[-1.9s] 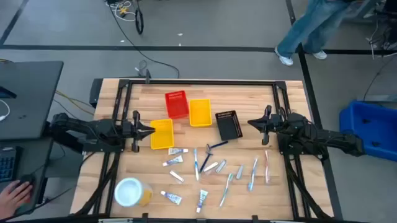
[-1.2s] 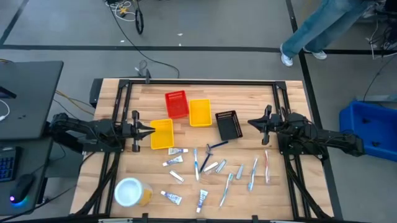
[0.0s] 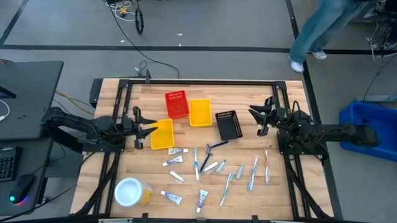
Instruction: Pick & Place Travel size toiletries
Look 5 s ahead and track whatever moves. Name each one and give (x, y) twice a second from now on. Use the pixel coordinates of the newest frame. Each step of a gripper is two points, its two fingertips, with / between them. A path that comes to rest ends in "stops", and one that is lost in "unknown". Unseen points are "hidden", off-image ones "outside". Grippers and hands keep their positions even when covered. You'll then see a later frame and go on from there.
robot's left gripper: (158, 122)/(158, 128) (172, 137)/(171, 143) (183, 160)/(181, 166) (183, 170)/(181, 176) (179, 173)/(176, 179) (176, 171)/(173, 177) (175, 169)/(172, 174) (176, 169)/(175, 171) (171, 150)/(171, 152) (158, 130)/(159, 132) (157, 128)/(158, 132)
robot's right gripper: (248, 110)/(249, 106) (228, 120)/(229, 113) (223, 133)/(223, 126) stops

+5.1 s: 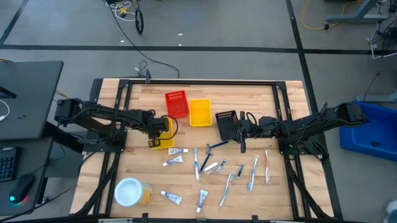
small toothpaste tube: (174, 161) (174, 161) (174, 161) (174, 161) hidden hidden hidden hidden hidden hidden (175, 97)
robot's left gripper: (157, 128)/(158, 133) (165, 126)/(166, 132) (176, 151)/(176, 157) (176, 154)/(176, 161) (178, 158)/(178, 164) (176, 158)/(176, 165) (175, 160)/(175, 162) (181, 156)/(181, 157) (184, 118)/(184, 118) (185, 101)/(185, 102) (181, 93)/(181, 94)

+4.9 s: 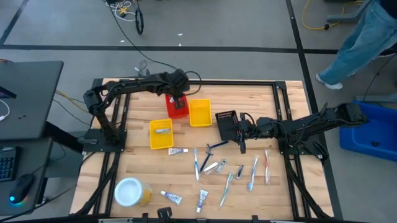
small toothpaste tube: (175, 97) (175, 100) (176, 103) stops
robot's left gripper: (182, 93)/(182, 94) (180, 96)/(180, 96) (180, 99)/(180, 100) (181, 99)/(181, 100) (181, 99)/(182, 101) (181, 99)/(183, 103) (176, 110)/(176, 114) (179, 123)/(178, 128) (180, 127)/(180, 132) (183, 125)/(183, 130) (184, 124)/(185, 129)
robot's right gripper: (223, 137)/(224, 130) (223, 137)/(224, 130) (223, 136)/(224, 130) (223, 137)/(224, 130) (223, 137)/(224, 130) (223, 137)/(224, 130) (223, 137)/(224, 130) (223, 136)/(223, 130) (222, 149)/(220, 142) (245, 164)/(243, 157) (261, 163)/(267, 159)

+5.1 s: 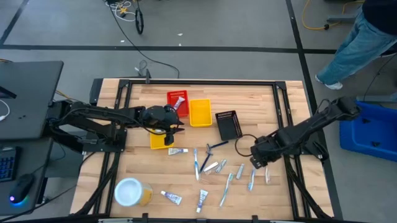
wrapped pink toothbrush: (267, 167) (267, 167) (269, 166) (261, 158) (234, 123) (216, 102) (205, 110) (202, 108) stops
robot's right gripper: (262, 165)/(268, 162) (267, 165)/(274, 163) (269, 165)/(271, 164) (263, 159)/(264, 159) (229, 121)/(230, 120) (216, 100)/(217, 100) (205, 107)/(206, 107) (202, 109)/(205, 108) (199, 109)/(203, 104) (197, 124)/(198, 118) (201, 155)/(199, 148)

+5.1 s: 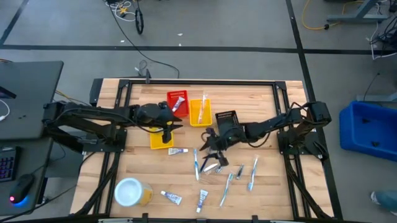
dark blue razor: (205, 161) (205, 161) (205, 161) (205, 161) (207, 158) (214, 146) hidden hidden hidden hidden (226, 129)
robot's right gripper: (203, 158)/(200, 150) (204, 164)/(201, 157) (206, 166)/(203, 161) (208, 165)/(206, 161) (207, 164)/(206, 162) (207, 152)/(206, 149) (225, 120)/(226, 119) (227, 124)/(228, 123) (227, 124)/(230, 121) (214, 129)/(216, 122) (217, 164)/(214, 158)

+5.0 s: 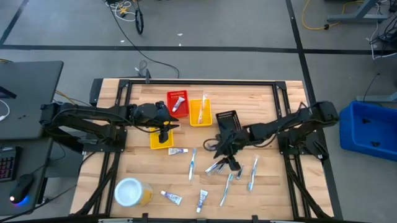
silver nail clipper: (212, 168) (212, 168) (212, 166) (210, 159) (203, 143) (198, 135) (197, 135) (196, 134) (191, 133) (173, 128) (161, 129)
robot's left gripper: (179, 121)/(179, 125) (179, 121)/(179, 125) (179, 121)/(179, 125) (179, 120)/(180, 125) (184, 121)/(185, 126) (192, 127)/(192, 134) (193, 130)/(192, 136) (193, 133)/(192, 135) (191, 132)/(191, 134) (170, 126)/(171, 127) (163, 131)/(163, 132)
robot's right gripper: (217, 164)/(214, 158) (217, 169)/(214, 161) (217, 167)/(215, 162) (213, 163)/(212, 161) (204, 144)/(204, 141) (202, 138)/(203, 136) (199, 136)/(199, 133) (199, 136)/(199, 133) (199, 137)/(200, 129) (201, 136)/(203, 127) (202, 136)/(203, 129)

